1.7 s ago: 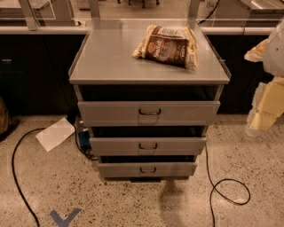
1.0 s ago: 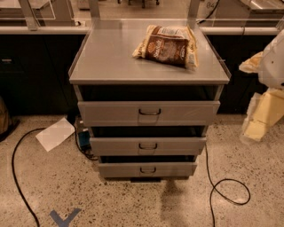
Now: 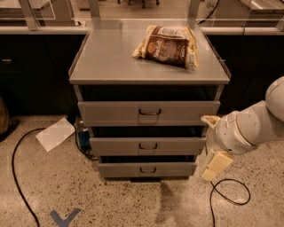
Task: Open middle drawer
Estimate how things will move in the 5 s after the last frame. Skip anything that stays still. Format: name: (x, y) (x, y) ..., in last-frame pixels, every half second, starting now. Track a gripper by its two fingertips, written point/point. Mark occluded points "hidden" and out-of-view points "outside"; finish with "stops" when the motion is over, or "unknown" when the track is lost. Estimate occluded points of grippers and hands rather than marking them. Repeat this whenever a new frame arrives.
robot gripper: (201, 118)/(204, 179) (197, 120)/(199, 179) (189, 122)/(190, 178) (183, 125)/(182, 177) (182, 131)/(180, 178) (178, 133)/(176, 178) (174, 136)/(172, 178) (171, 136)/(167, 176) (168, 136)/(164, 174) (167, 136)/(162, 172) (167, 135)/(162, 171)

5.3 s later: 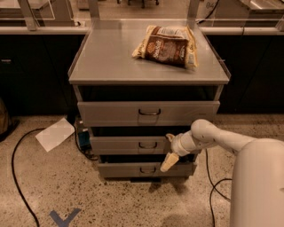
robot gripper: (166, 135)/(162, 171) (167, 135)/(162, 171) (168, 135)/(162, 172) (168, 134)/(162, 171) (171, 132)/(164, 168) (172, 129)/(164, 166) (168, 131)/(162, 166) stops

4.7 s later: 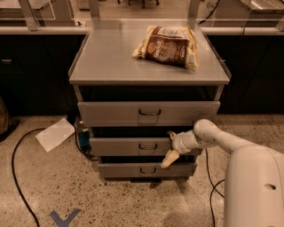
gray drawer with dark handle: (148, 143) (148, 144) (148, 146) (148, 152) (148, 154) (148, 155) (148, 157) (148, 158) (148, 159) (148, 161) (149, 164)
robot gripper: (168, 132)/(162, 167) (168, 133)/(162, 168) (167, 138)/(164, 175) (164, 142)/(164, 179) (162, 148)/(165, 186) (160, 155)/(167, 195) (157, 160)/(166, 201) (155, 162)/(166, 203) (155, 165)/(166, 204) (154, 169)/(167, 209) (152, 175)/(169, 215)

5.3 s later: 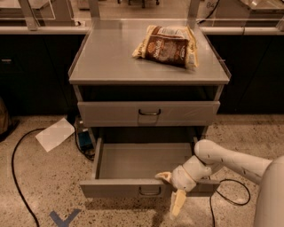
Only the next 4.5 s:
gray drawer with dark handle: (149, 165) (149, 168) (149, 168) (149, 171) (149, 173) (149, 174) (149, 174) (149, 177) (149, 179) (149, 181)
robot gripper: (155, 176)/(173, 219) (162, 185)/(186, 225) (162, 183)/(185, 224) (160, 188)/(185, 225) (159, 193)/(185, 225) (157, 197)/(185, 225) (157, 197)/(184, 225) (157, 201)/(186, 225) (157, 206)/(188, 225) (156, 212)/(189, 225)

